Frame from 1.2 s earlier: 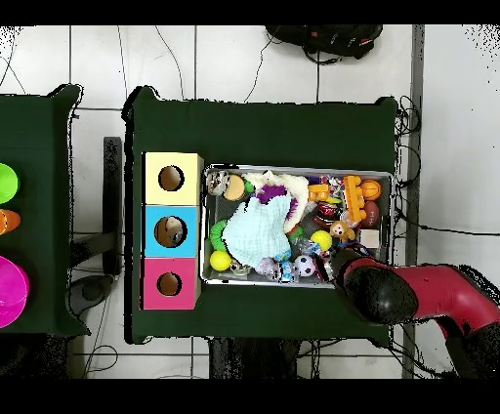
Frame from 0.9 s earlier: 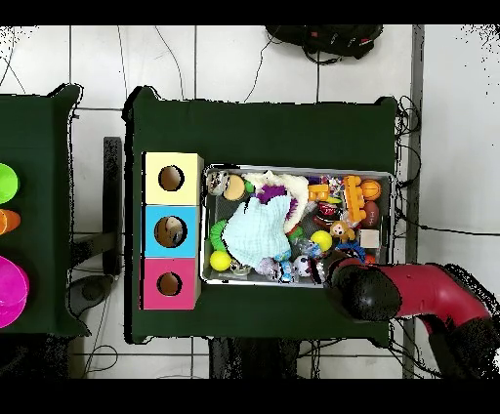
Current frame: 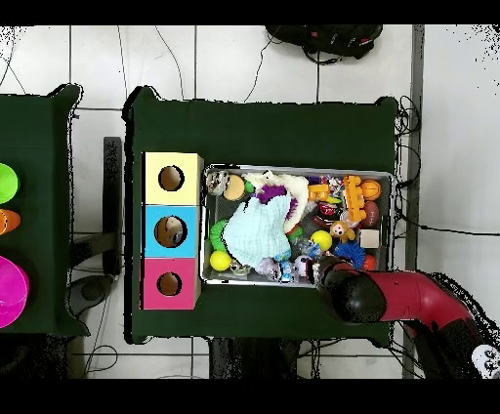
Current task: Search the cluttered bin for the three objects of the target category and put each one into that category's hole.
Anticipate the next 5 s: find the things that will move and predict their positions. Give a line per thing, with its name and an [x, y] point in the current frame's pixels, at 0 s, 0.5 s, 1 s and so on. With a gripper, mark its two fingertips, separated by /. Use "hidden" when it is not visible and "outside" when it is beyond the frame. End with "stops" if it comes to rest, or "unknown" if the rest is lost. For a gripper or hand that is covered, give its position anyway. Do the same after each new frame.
gripper: [315, 259]/[330, 257] [320, 258]/[335, 257] [322, 243]/[336, 243] [318, 236]/[332, 236] [317, 242]/[331, 243] [321, 243]/[334, 243] [317, 243]/[330, 243] [294, 240]/[309, 238] [299, 240]/[299, 240] [305, 244]/[305, 244] [302, 246]/[308, 246]

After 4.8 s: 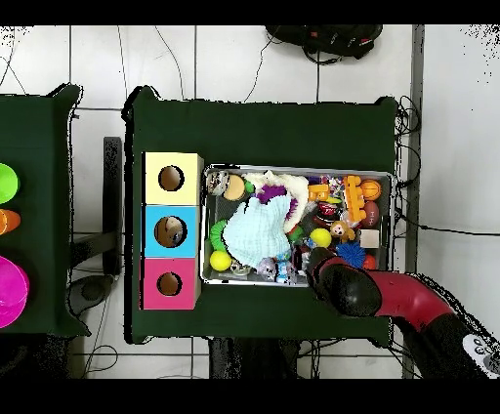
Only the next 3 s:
gripper: [306, 245]/[306, 245] [293, 247]/[307, 247] [287, 249]/[301, 249] [289, 246]/[302, 246] [307, 229]/[323, 226] [317, 223]/[333, 220] [325, 220]/[341, 217]

